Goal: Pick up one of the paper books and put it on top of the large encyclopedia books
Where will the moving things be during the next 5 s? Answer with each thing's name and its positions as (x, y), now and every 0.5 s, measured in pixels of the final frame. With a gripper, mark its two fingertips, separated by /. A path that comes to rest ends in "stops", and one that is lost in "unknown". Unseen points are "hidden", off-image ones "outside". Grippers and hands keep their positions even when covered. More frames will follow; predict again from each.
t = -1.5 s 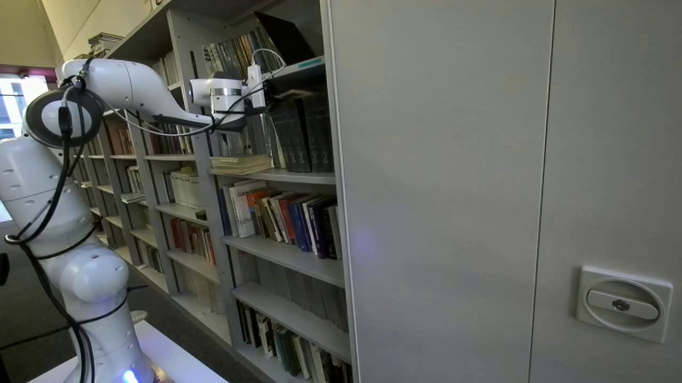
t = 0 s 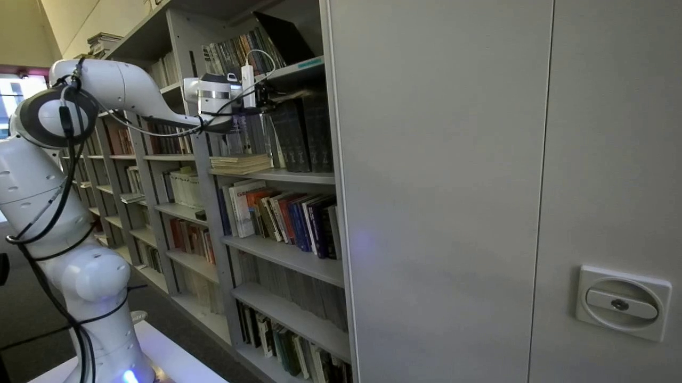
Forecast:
gripper: (285, 94)/(286, 100) (280, 90)/(280, 93) (280, 88)/(280, 92) (280, 88)/(281, 91) (280, 88)/(281, 92) (280, 88)/(282, 98) (275, 88)/(277, 101) (251, 72)/(252, 75) (241, 63)/(241, 63) (252, 81)/(253, 81) (263, 89)/(263, 89)

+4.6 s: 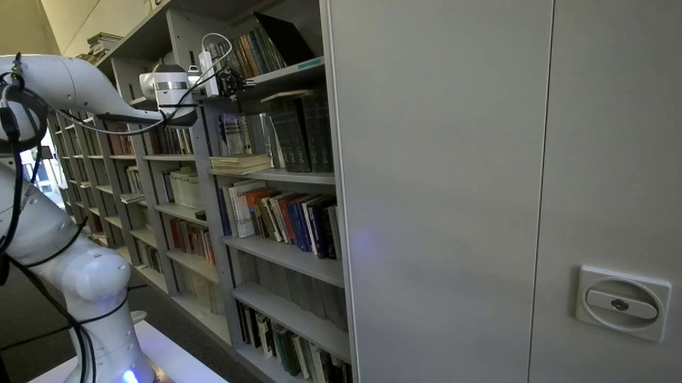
gripper: (255, 84)/(255, 84) (264, 90)/(264, 90) (266, 91)/(266, 91) (267, 92)/(267, 93) (268, 96)/(268, 96) (272, 96)/(272, 96) (274, 92)/(274, 92) (275, 92)/(275, 92) (272, 91)/(272, 92) (266, 95)/(266, 96) (270, 103)/(270, 104)

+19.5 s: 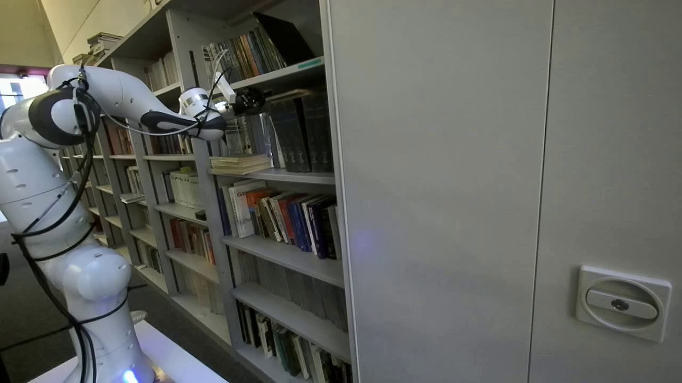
gripper: (272, 90)/(272, 90) (272, 92)/(272, 92) (271, 93)/(271, 93) (271, 95)/(271, 95) (271, 97)/(271, 97) (271, 96)/(271, 96) (276, 95)/(276, 95) (279, 97)/(279, 97) (274, 100)/(274, 100) (262, 111)/(262, 111) (242, 148)/(242, 148)

